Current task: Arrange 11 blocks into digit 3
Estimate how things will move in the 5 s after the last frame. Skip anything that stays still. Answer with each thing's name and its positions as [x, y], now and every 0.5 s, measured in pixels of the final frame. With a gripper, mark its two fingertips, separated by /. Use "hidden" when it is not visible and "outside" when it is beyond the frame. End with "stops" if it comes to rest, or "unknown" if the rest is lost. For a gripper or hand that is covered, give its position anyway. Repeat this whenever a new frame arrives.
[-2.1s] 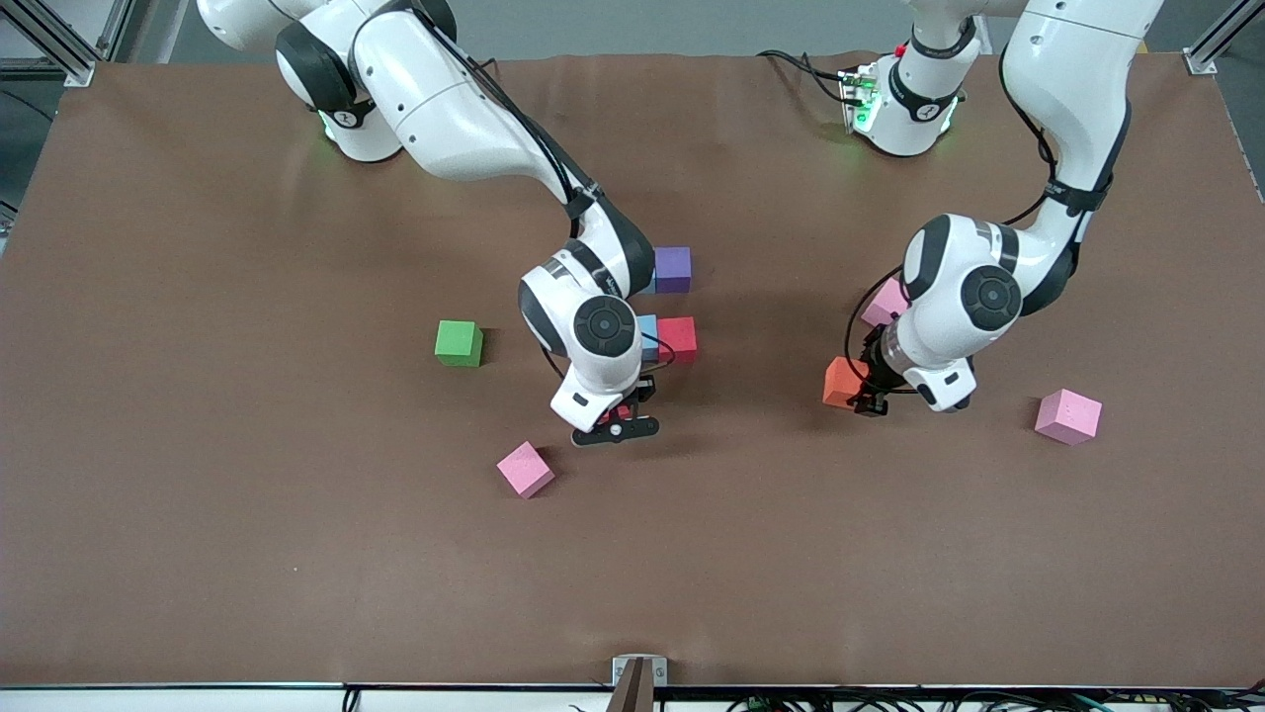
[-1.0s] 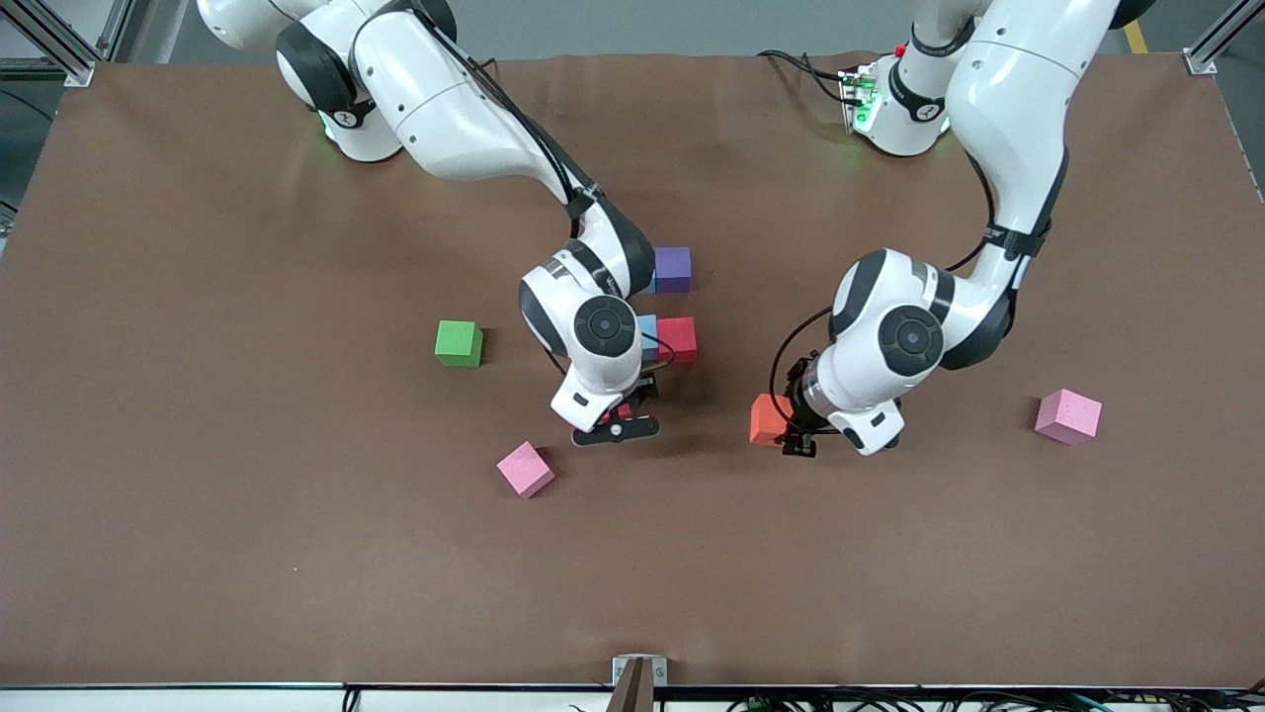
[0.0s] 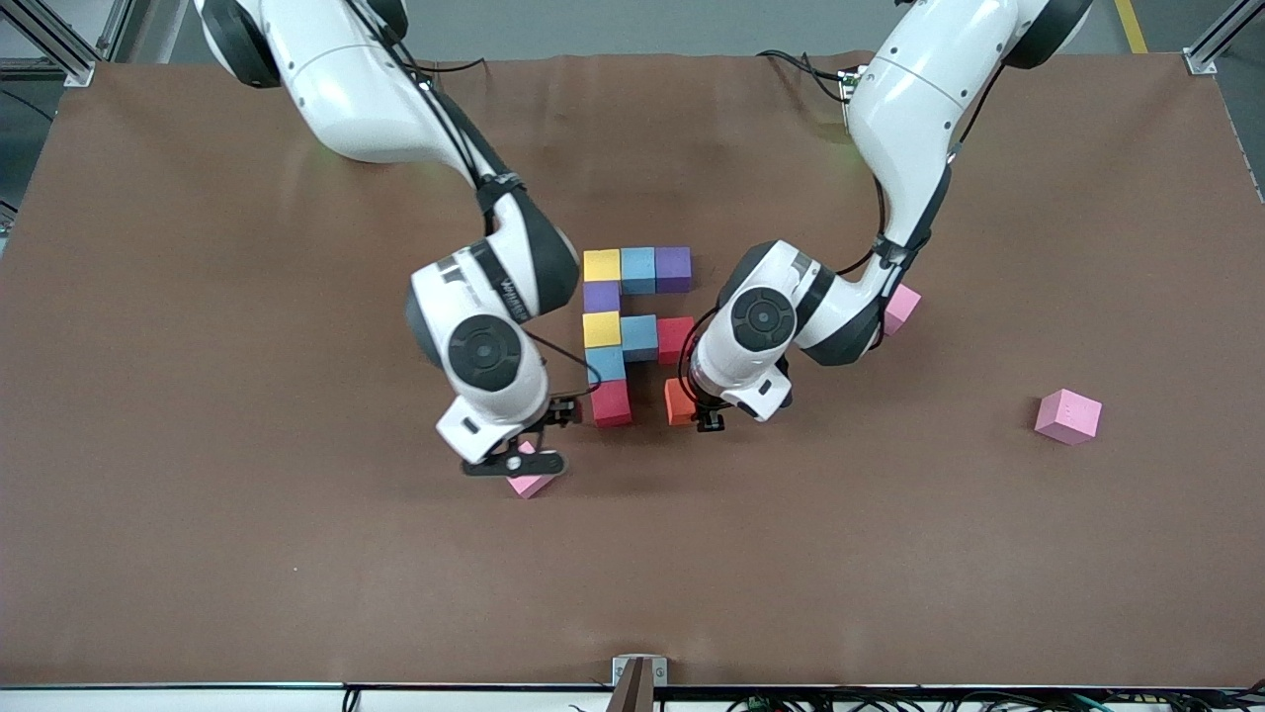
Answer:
orange block: [684, 401] [668, 409] [660, 409] [653, 405] stops
robot's left gripper: [698, 418]/[692, 385] [679, 425]/[674, 393] [670, 424]/[665, 392] [663, 423]/[659, 391] [656, 419]/[653, 387] [656, 419]/[652, 388] [656, 421]/[652, 384] [653, 431]/[648, 381] [668, 428]/[664, 374] [782, 415]/[789, 358] [876, 382]/[898, 332]
robot's right gripper: [503, 422]/[563, 420] [439, 440]/[501, 445] [386, 443]/[448, 451] [311, 424]/[375, 429] [307, 422]/[372, 426] [307, 424]/[371, 427] [306, 423]/[370, 427] [304, 424]/[368, 427] [268, 403]/[336, 404] [141, 355]/[216, 356] [94, 338]/[173, 341]

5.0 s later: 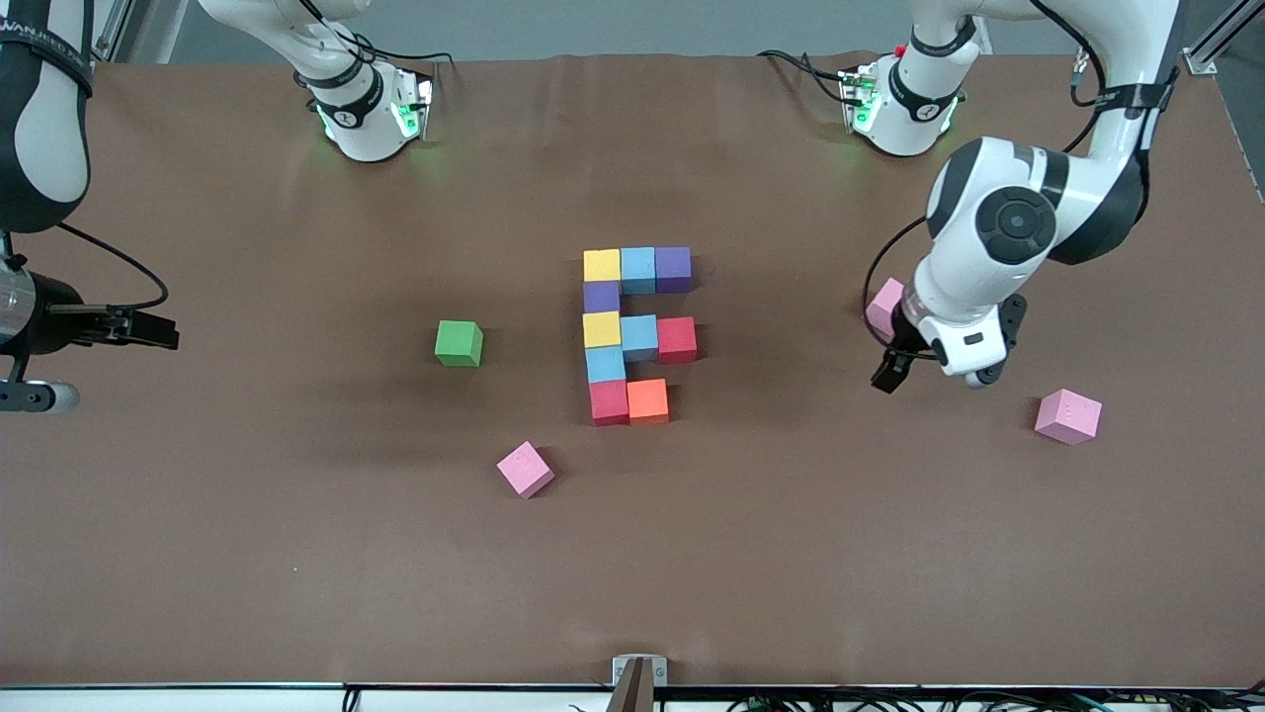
pink block: [891, 305] [891, 305] [891, 305] [891, 305] [891, 305] [891, 306] [883, 317] [846, 349] [758, 406] [712, 415] [692, 402]
robot's left gripper: [878, 381]/[900, 331] [928, 348]/[958, 305] [911, 334]/[939, 295] [905, 328]/[931, 290] [893, 327]/[917, 289] [876, 323]/[898, 289] [875, 328]/[888, 305] [838, 366]/[847, 338] [756, 429]/[757, 397] [703, 436]/[696, 406] [689, 421]/[685, 391]
robot's right gripper: [94, 338]/[172, 341] [69, 339]/[152, 343] [77, 324]/[159, 326] [57, 301]/[137, 303] [55, 297]/[135, 299] [60, 286]/[141, 287] [69, 264]/[150, 263] [62, 231]/[146, 230] [61, 224]/[146, 223] [52, 197]/[139, 196] [52, 187]/[138, 185]

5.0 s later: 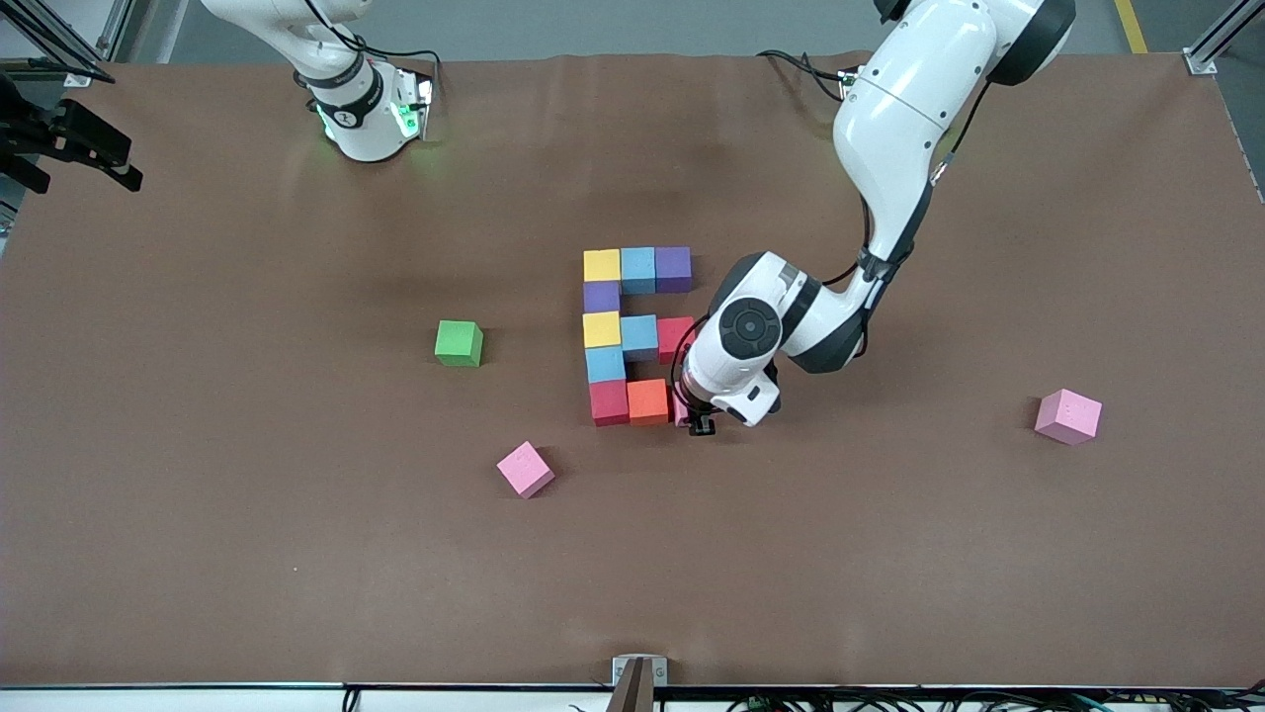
robot's left gripper: [689, 420]/[685, 391] [689, 418]/[685, 389] [686, 421]/[682, 392] [683, 419]/[679, 389] [681, 419]/[678, 389] [681, 419]/[677, 390] [680, 423]/[676, 383] [674, 429]/[670, 379] [675, 428]/[671, 374] [732, 434]/[734, 374] [796, 457]/[827, 403]

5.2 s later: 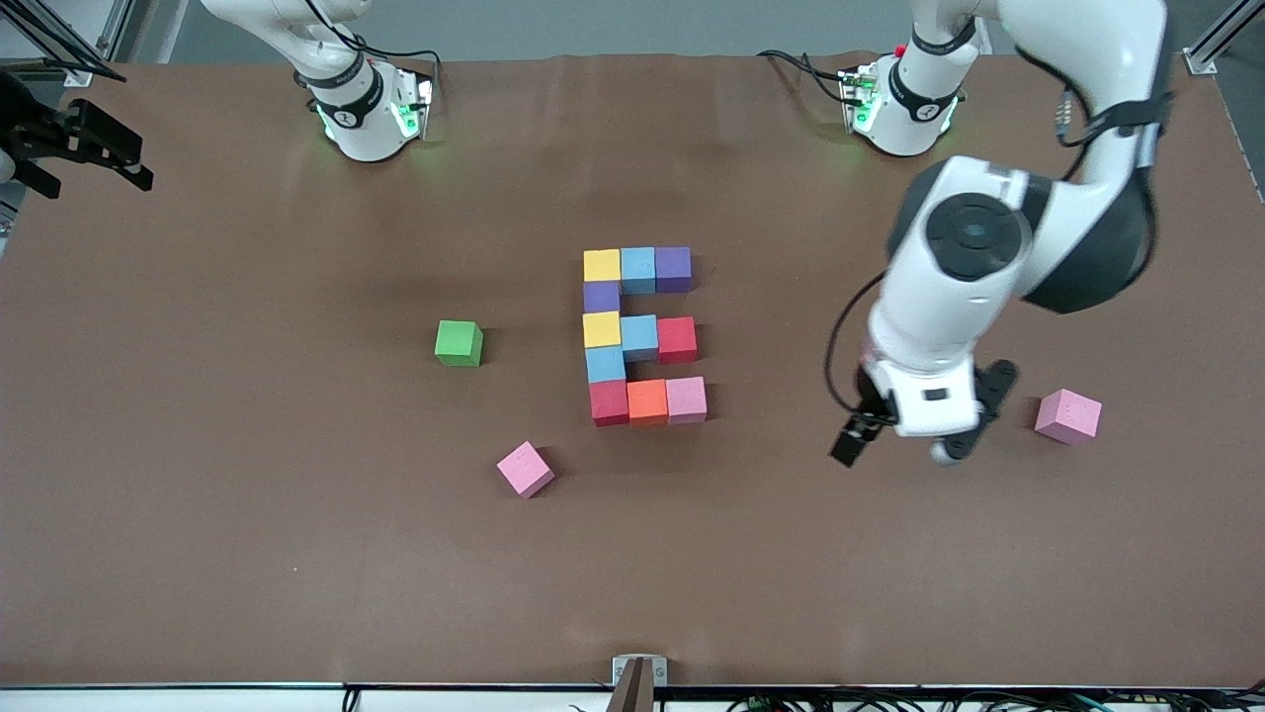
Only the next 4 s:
robot's left gripper: [844, 457]/[881, 405] [955, 415]/[1011, 374] [1098, 318]/[1174, 292] [1189, 229]/outside [1141, 224]/[1226, 221] [1108, 227]/[1193, 222] [1082, 218]/[1167, 215] [1076, 210]/[1164, 203] [1083, 212]/[1171, 205]

